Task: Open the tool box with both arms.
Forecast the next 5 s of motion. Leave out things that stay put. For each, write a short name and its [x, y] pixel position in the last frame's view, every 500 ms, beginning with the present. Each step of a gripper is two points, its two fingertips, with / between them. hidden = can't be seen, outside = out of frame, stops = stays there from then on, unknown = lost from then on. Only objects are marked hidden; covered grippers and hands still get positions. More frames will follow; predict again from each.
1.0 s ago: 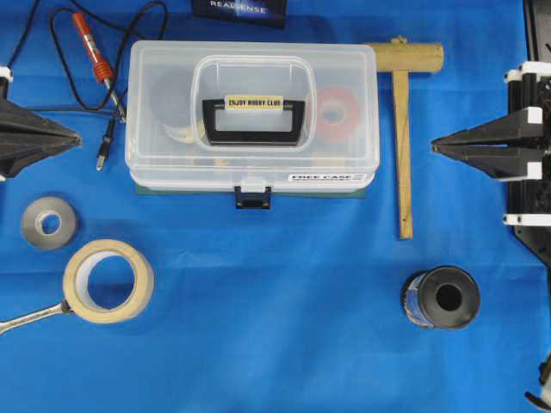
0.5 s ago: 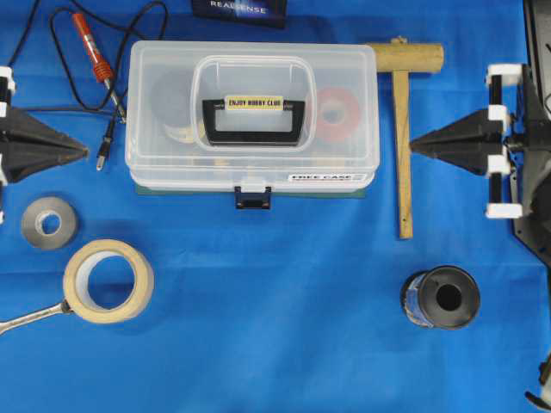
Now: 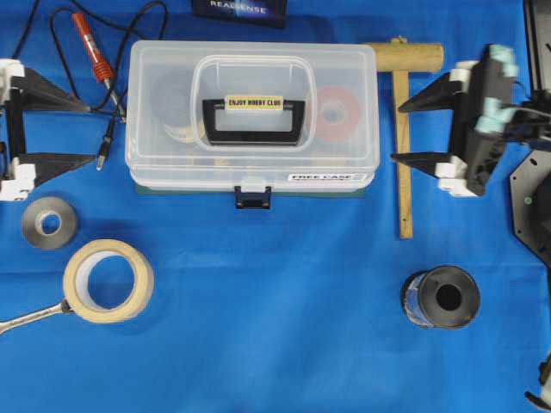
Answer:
clear plastic tool box lid: [252, 110] [252, 110] [251, 109] [251, 108] [253, 101] [253, 85] [254, 59] [255, 33] [256, 21] stops
robot's left gripper: [86, 102]/[94, 164] [105, 102]/[116, 158] [112, 94]/[124, 151] [116, 92]/[128, 150] [112, 76]/[126, 135] [103, 40]/[123, 99] outside/[119, 57] outside/[126, 24] outside outside outside
robot's right gripper: [393, 160]/[405, 105] [374, 156]/[388, 103] [372, 155]/[385, 101] [372, 153]/[386, 100] [379, 140]/[393, 83] [383, 108]/[403, 52] [386, 70]/[412, 16] [390, 39]/outside [385, 1]/outside outside outside

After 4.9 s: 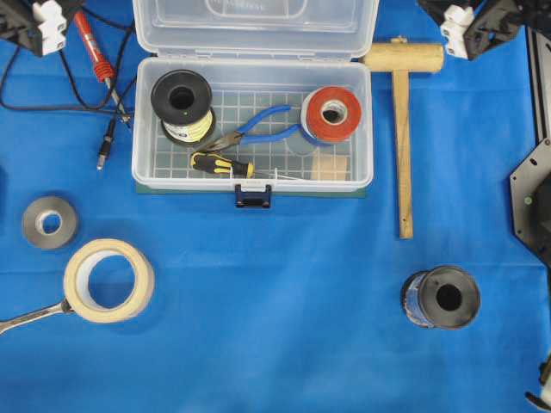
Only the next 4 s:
robot's left gripper: outside outside/[88, 28] [70, 79]/[82, 142] [66, 120]/[68, 182] stops
robot's right gripper: outside [411, 26]/outside [391, 147]/[405, 90] [422, 186]/[428, 127] [434, 189]/[439, 131] stops

